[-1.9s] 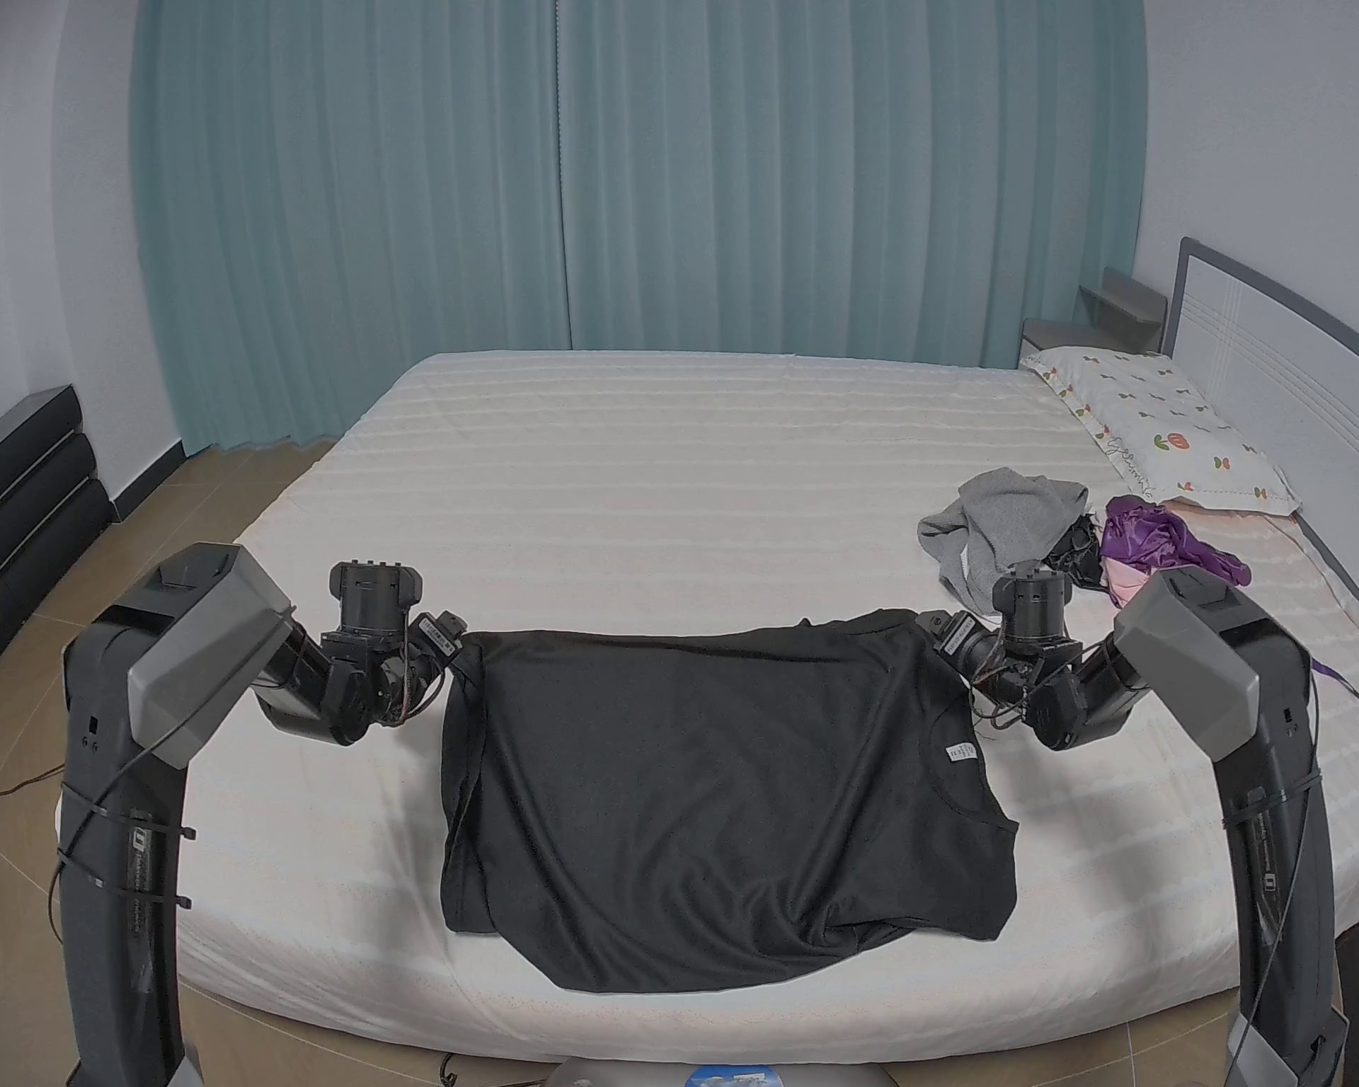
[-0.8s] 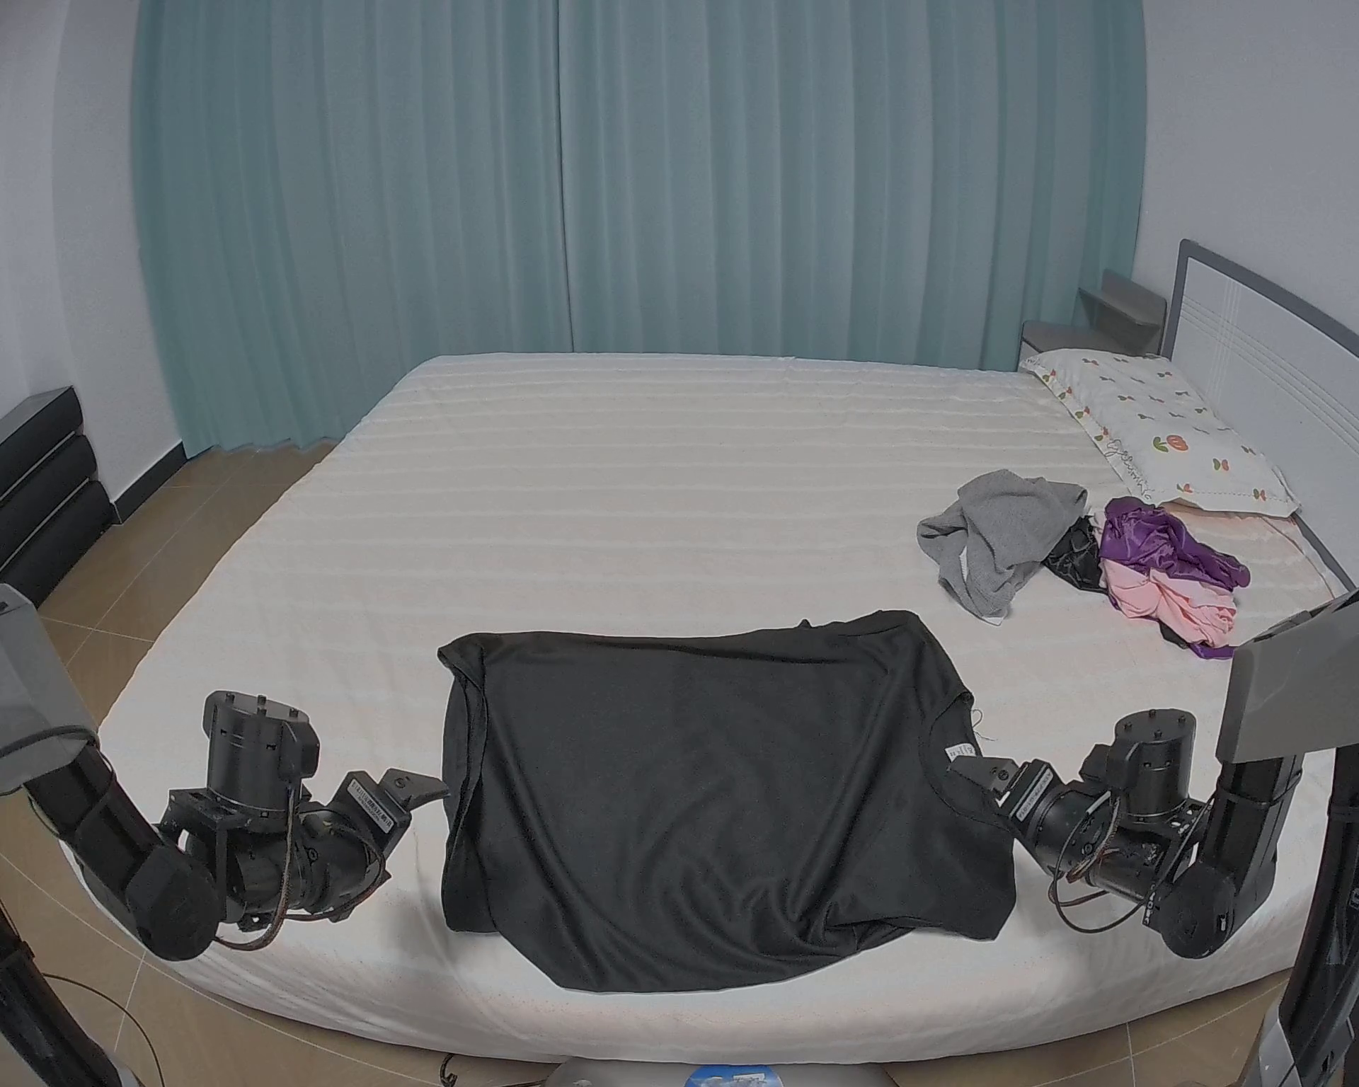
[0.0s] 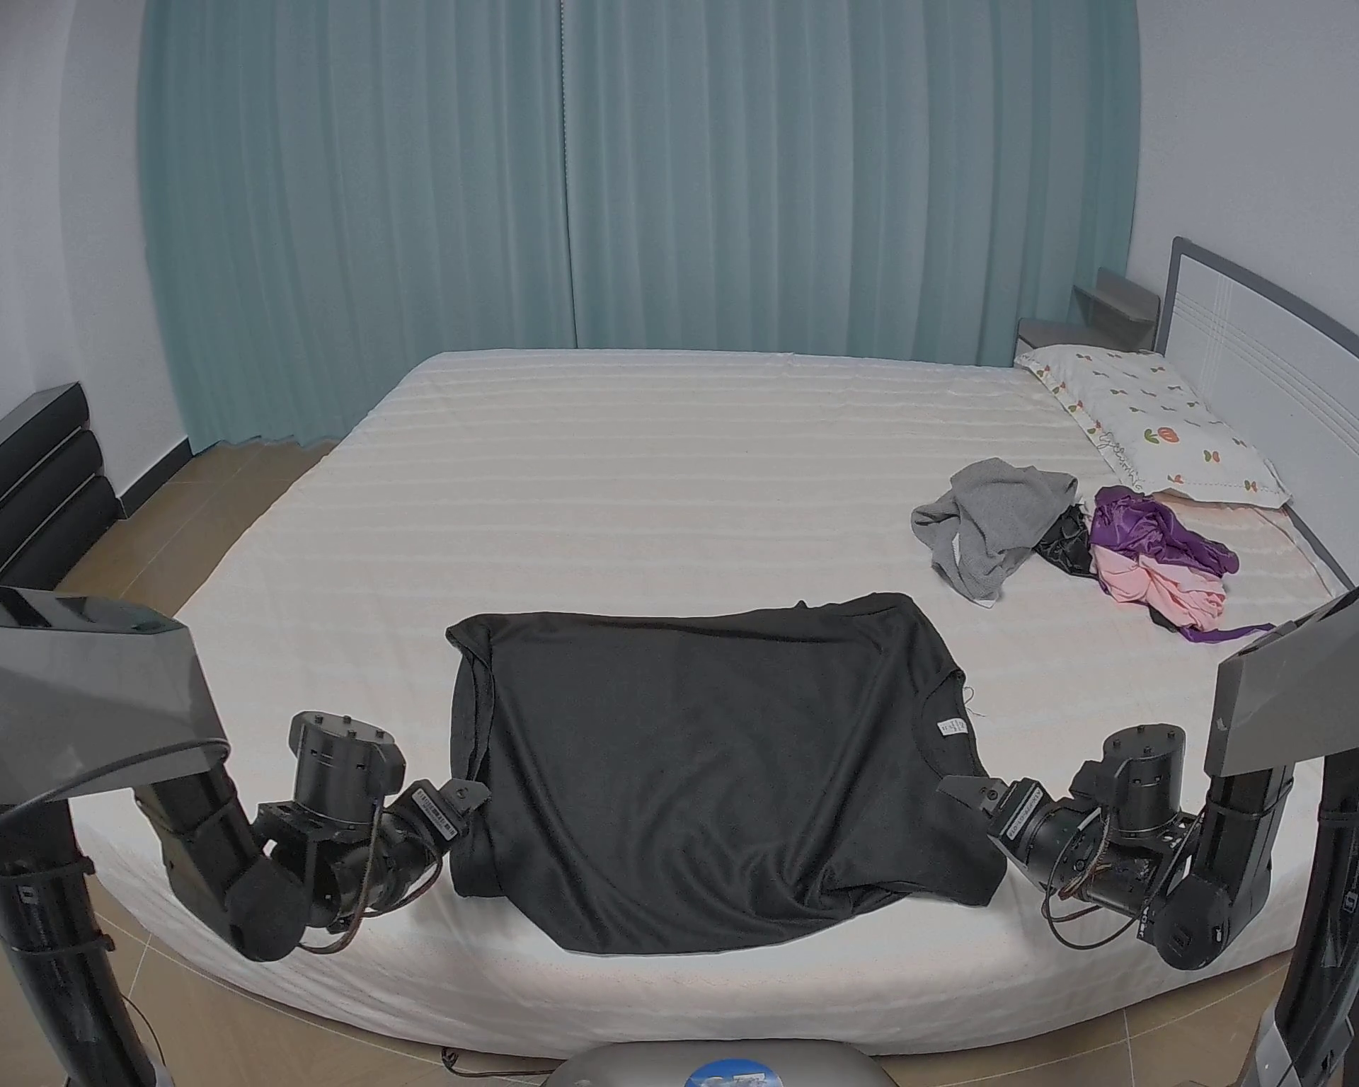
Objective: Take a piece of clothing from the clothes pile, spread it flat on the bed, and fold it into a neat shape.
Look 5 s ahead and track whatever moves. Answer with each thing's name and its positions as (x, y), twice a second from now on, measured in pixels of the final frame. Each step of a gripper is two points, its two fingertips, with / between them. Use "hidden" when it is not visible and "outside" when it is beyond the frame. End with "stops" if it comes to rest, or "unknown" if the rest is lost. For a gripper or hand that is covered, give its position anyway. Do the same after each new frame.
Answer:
black T-shirt: (718, 769) (718, 769) (708, 772) (701, 776) (699, 777) (699, 777) (698, 776) (694, 774) stops
robot's left gripper: (413, 858)/(482, 795) (450, 855)/(474, 840) (399, 867)/(404, 864) (369, 885)/(422, 846) (359, 872)/(414, 805) (364, 872)/(419, 805) (375, 895)/(435, 831) stops
robot's right gripper: (946, 786)/(996, 840) (938, 786)/(990, 840) (938, 787)/(990, 841) (946, 789)/(998, 843) (957, 814)/(1011, 862) (951, 831)/(989, 862) (976, 796)/(979, 798) (949, 733)/(952, 736) (921, 688)/(924, 690) (904, 678)/(958, 725) (934, 772)/(991, 815)

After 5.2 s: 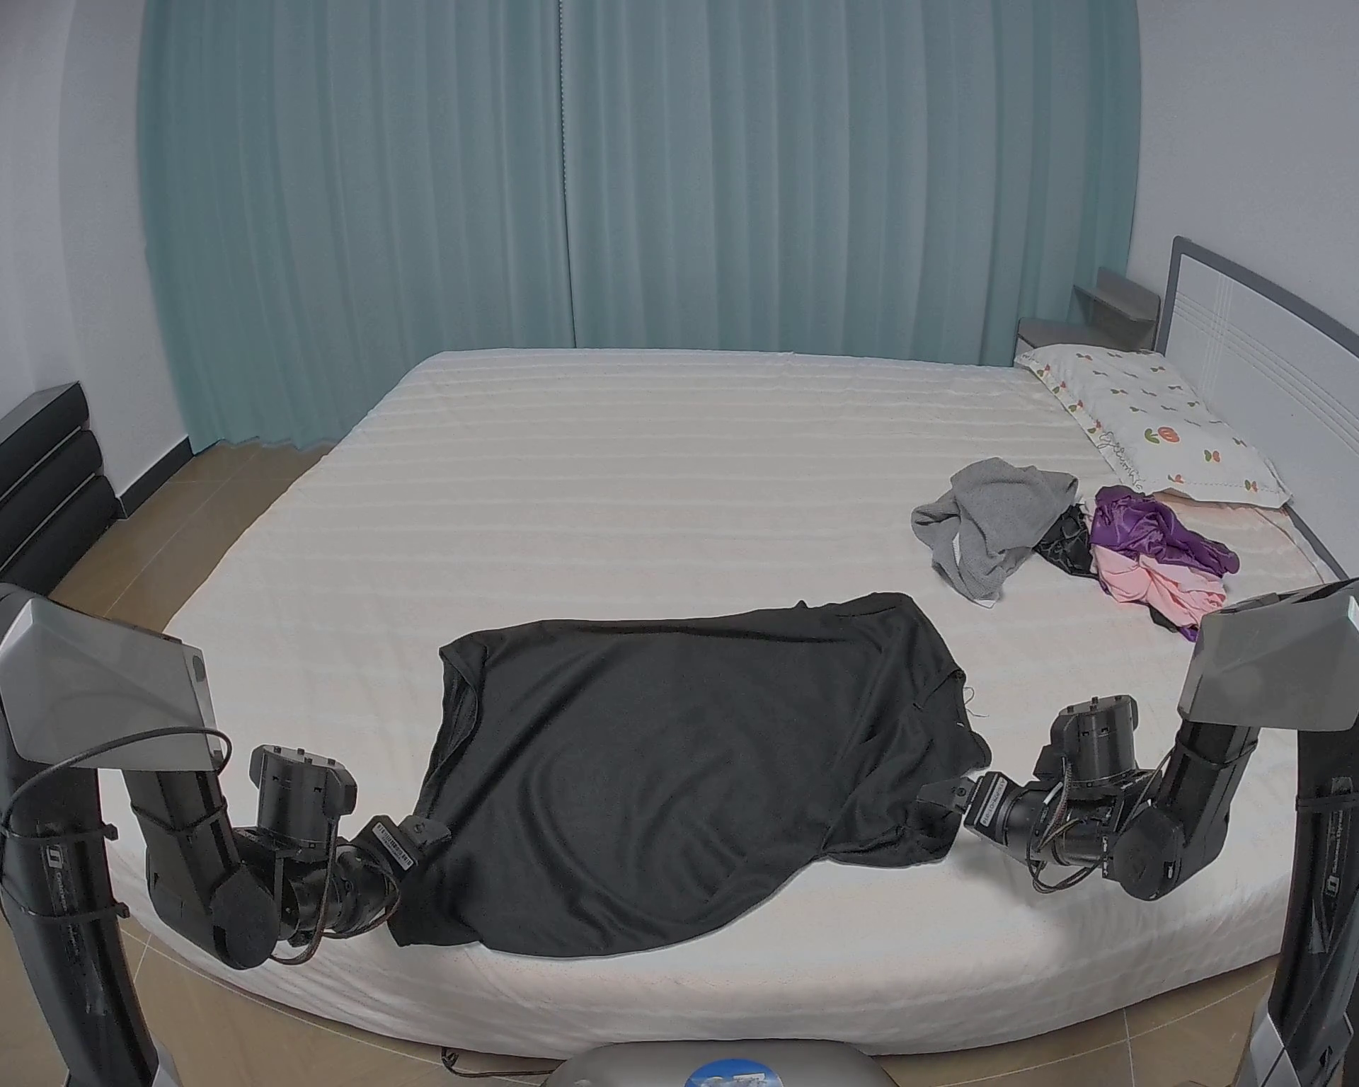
black T-shirt: (688, 769) (688, 769) (688, 769) (694, 773) (703, 780) (709, 786) (709, 786) (711, 786) (718, 789) stops
robot's right gripper: (925, 794)/(987, 834) (908, 810)/(972, 846) (940, 831)/(943, 833) (963, 854)/(966, 856) (1003, 912)/(1007, 913) (970, 908)/(1047, 913) (953, 866)/(1023, 879) (997, 898)/(1001, 899) (1032, 931)/(1036, 931) (1035, 964)/(1039, 964) (1001, 958)/(1061, 950)

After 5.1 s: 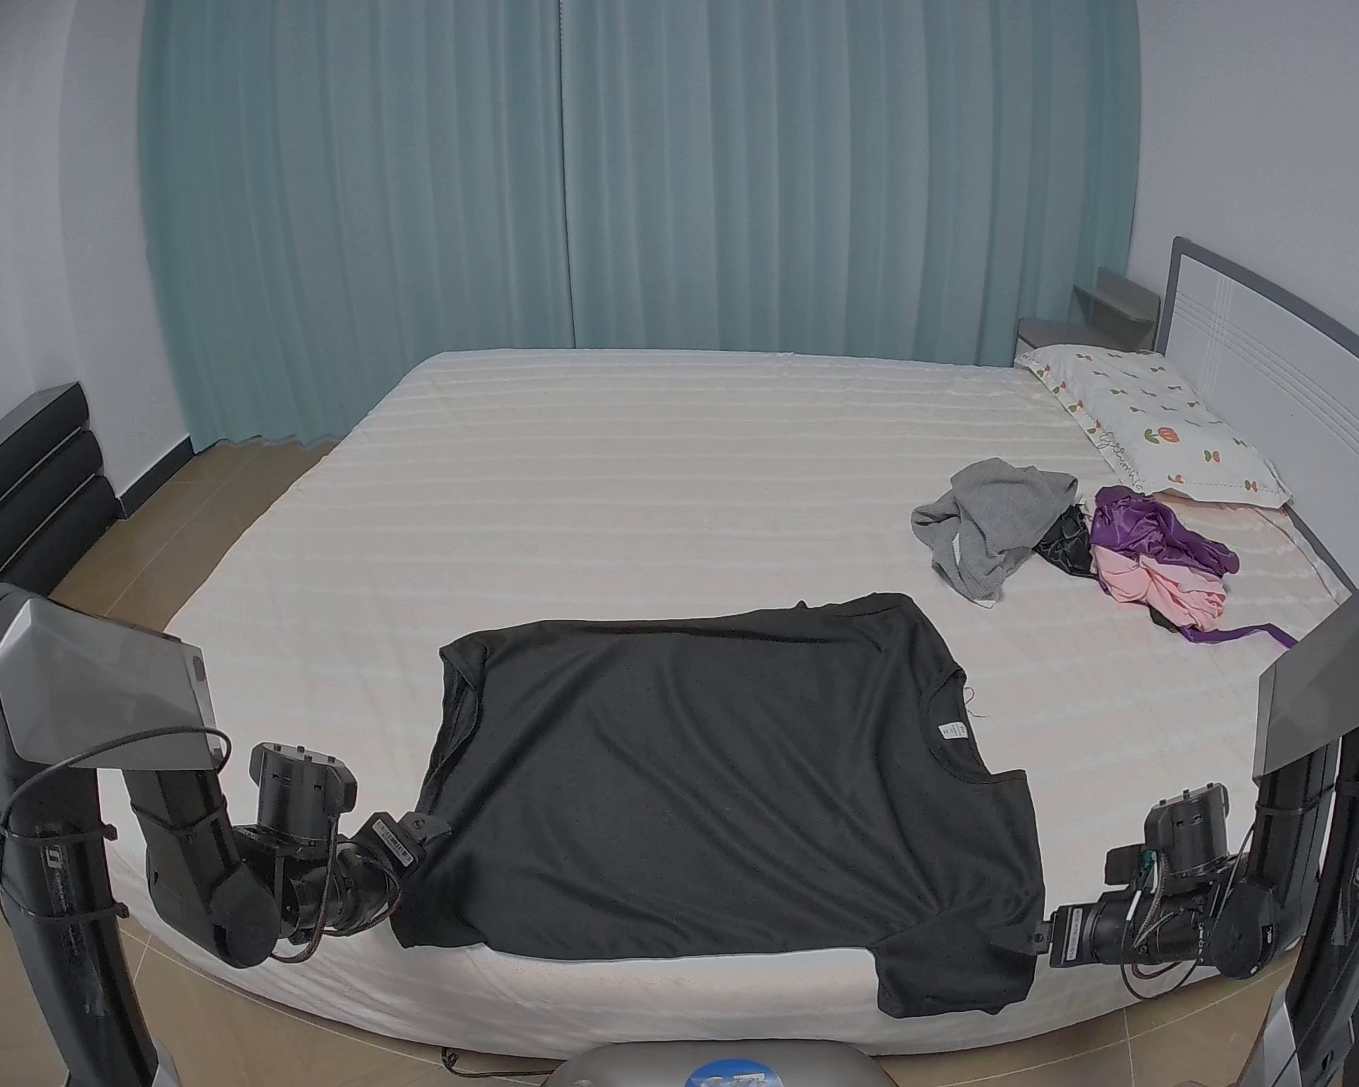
black T-shirt: (722, 792) (722, 792) (722, 792) (742, 796) (750, 817) (750, 833) (750, 834) (750, 834) (748, 833) stops
robot's left gripper: (384, 893)/(443, 830) (381, 874)/(434, 805) (370, 863)/(419, 791) (368, 861)/(416, 789) (368, 859)/(417, 787) (372, 840)/(420, 767) (409, 733)/(462, 670) (445, 702)/(503, 652) (466, 662)/(470, 658) (444, 622)/(447, 619) (441, 614)/(444, 611)
robot's right gripper: (997, 938)/(1069, 933) (995, 878)/(1060, 890) (994, 873)/(1057, 886) (999, 859)/(1062, 875) (1000, 842)/(1060, 861) (996, 845)/(1057, 865) (991, 846)/(1051, 867) (980, 849)/(1042, 869) (975, 853)/(1037, 873) (979, 789)/(1034, 822) (956, 680)/(1008, 720)

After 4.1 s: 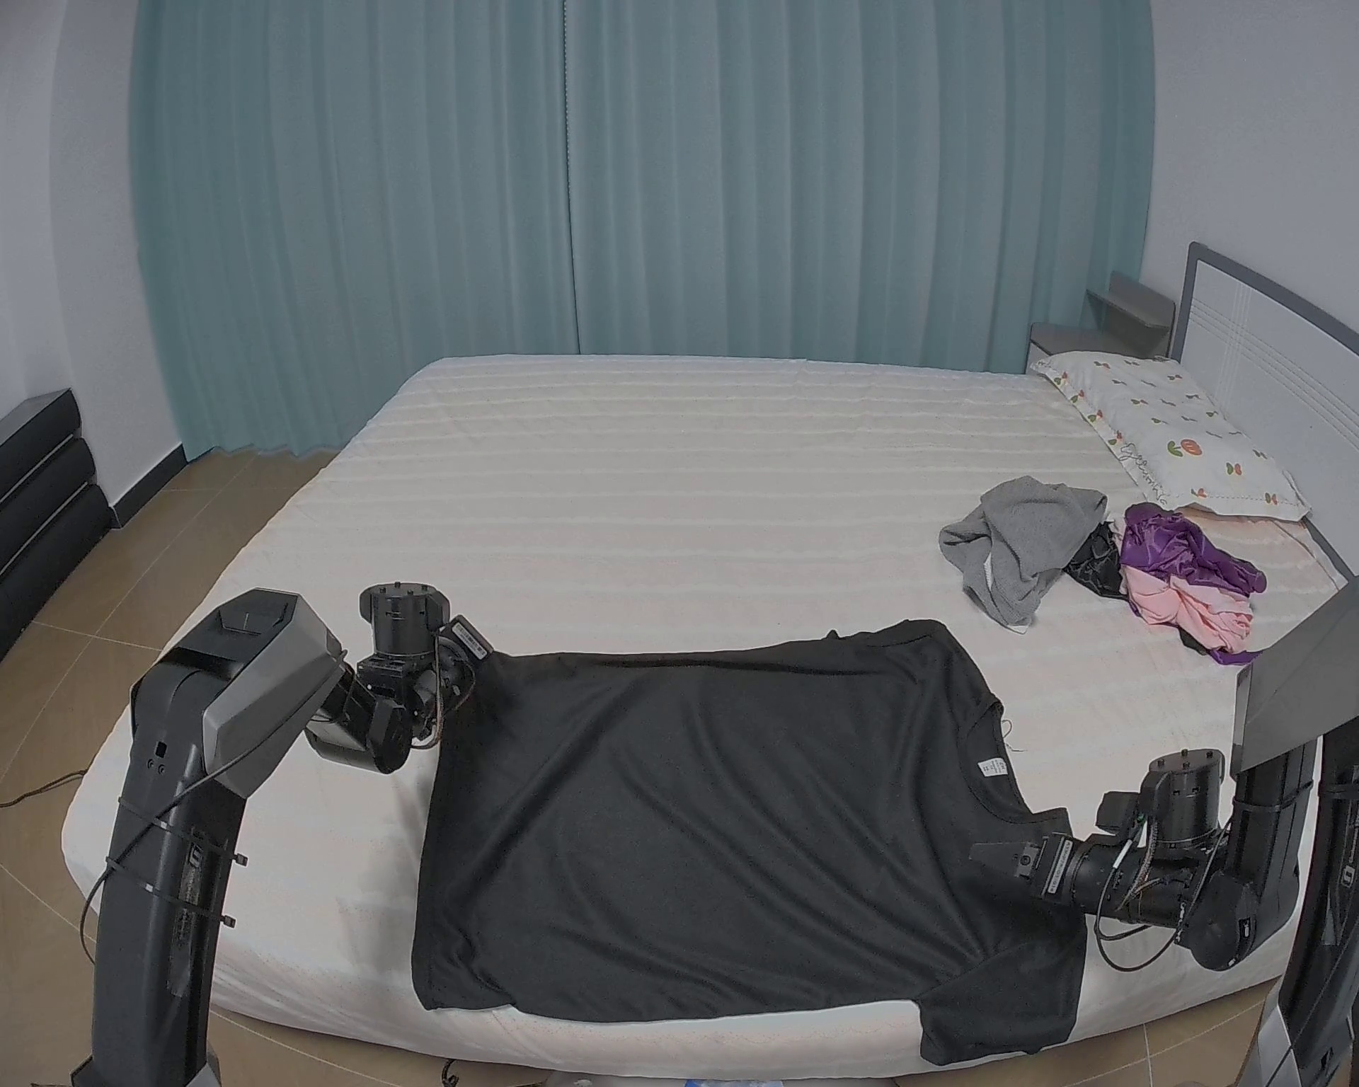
black T-shirt: (747, 832) (746, 827) (744, 822) (743, 815) (743, 816) (744, 816) (745, 807) (752, 762) (753, 785) stops
robot's left gripper: (460, 649)/(463, 646) (444, 621)/(447, 618) (437, 611)/(440, 608) (424, 580)/(428, 577) (427, 583)/(431, 580) (426, 593)/(429, 590) (424, 595)/(427, 593) (431, 581)/(434, 578) (440, 603)/(445, 600) (411, 647)/(467, 597) (390, 699)/(448, 643)
robot's right gripper: (975, 852)/(1036, 872) (979, 765)/(1032, 800) (950, 659)/(1003, 700) (941, 616)/(994, 656) (926, 621)/(979, 658) (935, 647)/(947, 654) (969, 610)/(972, 612) (1001, 539)/(1003, 541) (987, 591)/(990, 593) (974, 594)/(1024, 634) (1001, 642)/(1049, 689)

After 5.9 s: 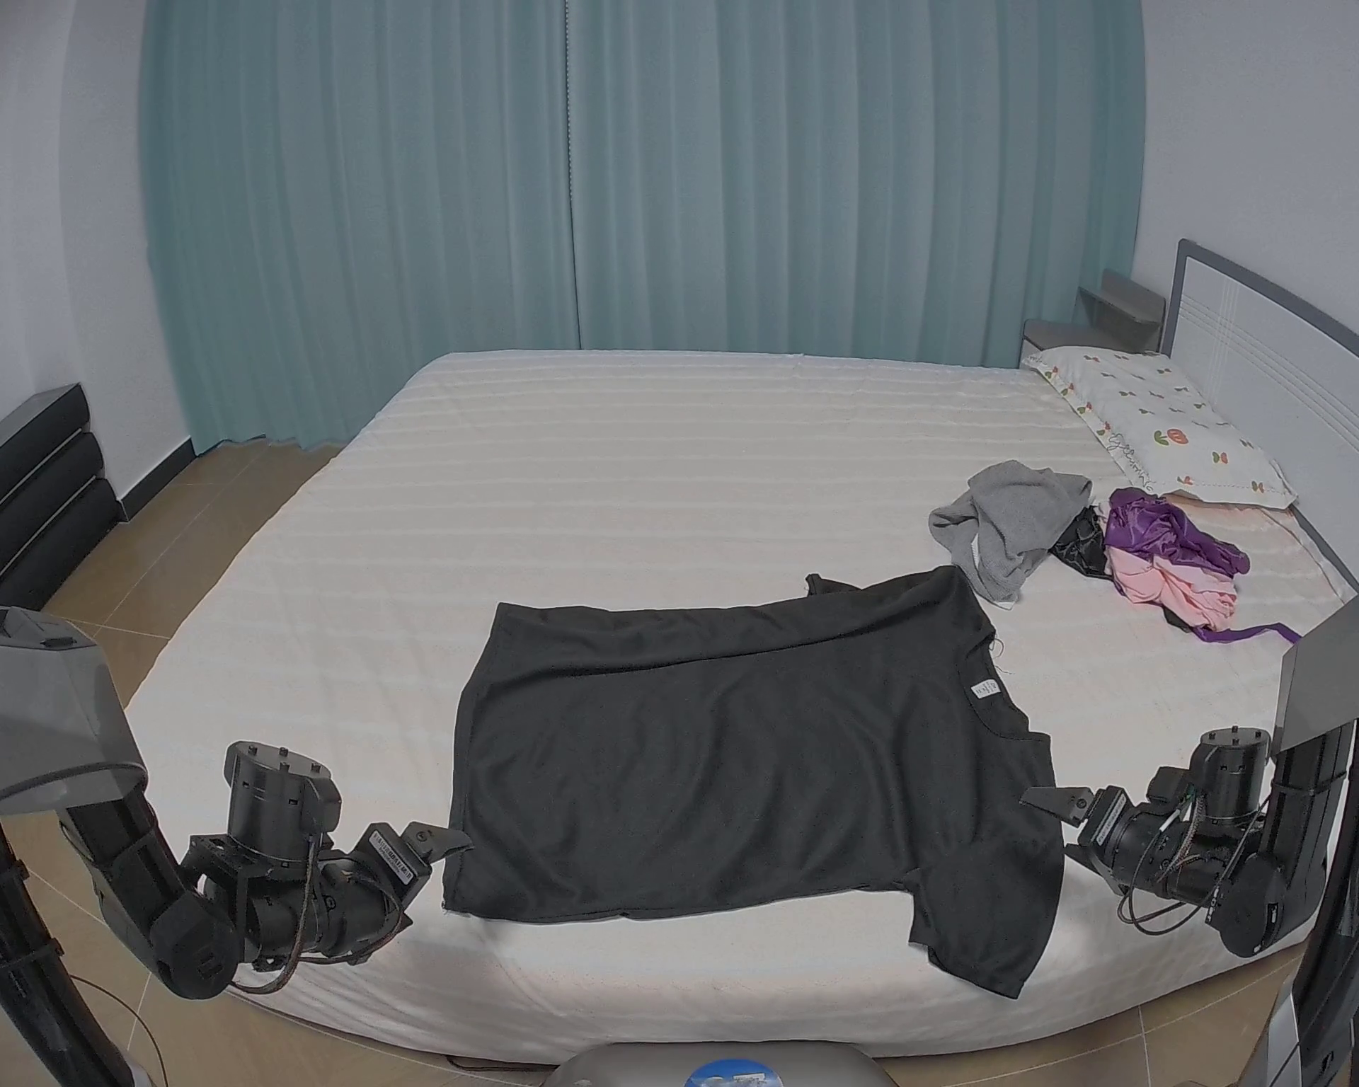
black T-shirt: (758, 756) (739, 756) (713, 760) stops
robot's left gripper: (407, 918)/(466, 845) (413, 918)/(470, 844) (395, 908)/(461, 850) (376, 914)/(446, 870) (404, 896)/(435, 876) (382, 883)/(386, 879) (378, 875)/(382, 871) stops
robot's right gripper: (1029, 796)/(1069, 847) (1014, 814)/(1057, 863) (1008, 821)/(1052, 869) (1005, 823)/(1049, 870) (1000, 827)/(1045, 874) (991, 863)/(1044, 897) (977, 856)/(1030, 889) (963, 832)/(1017, 866) (987, 805)/(991, 808) (979, 771)/(1000, 785) (980, 829)/(1033, 854)

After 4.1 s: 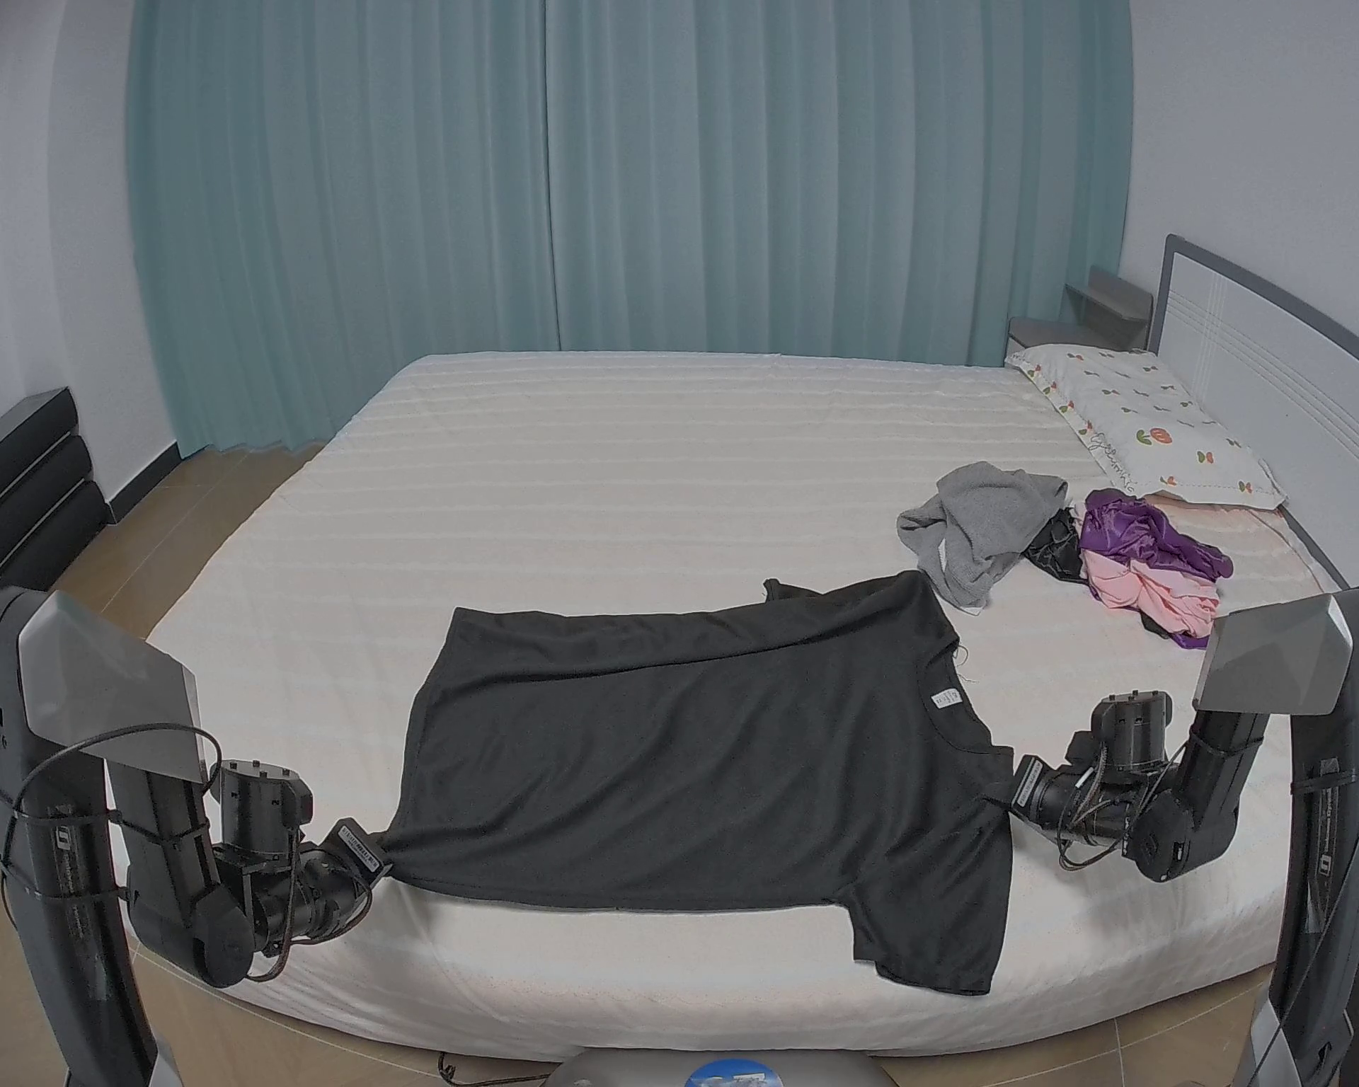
black T-shirt: (713, 756) (713, 756) (713, 756) (713, 756) (713, 756) (716, 756) (715, 757) (714, 768) (715, 787) (716, 810) (718, 836)
robot's left gripper: (381, 865)/(385, 861) (380, 864)/(384, 859) (379, 865)/(383, 861) (379, 866)/(383, 861) (379, 866)/(382, 862) (379, 866)/(383, 861) (363, 863)/(367, 858) (363, 896)/(367, 892) (359, 926)/(363, 923) (348, 956)/(354, 954) (339, 983)/(344, 982)
robot's right gripper: (987, 793)/(990, 795) (971, 770)/(1014, 798) (976, 843)/(1030, 864) (947, 875)/(1006, 888) (965, 884)/(982, 887) (1002, 894)/(1004, 895) (1027, 901)/(1030, 902) (1034, 925)/(1037, 925) (1044, 935)/(1047, 936) (1060, 962)/(1063, 962) (1076, 984)/(1080, 984)

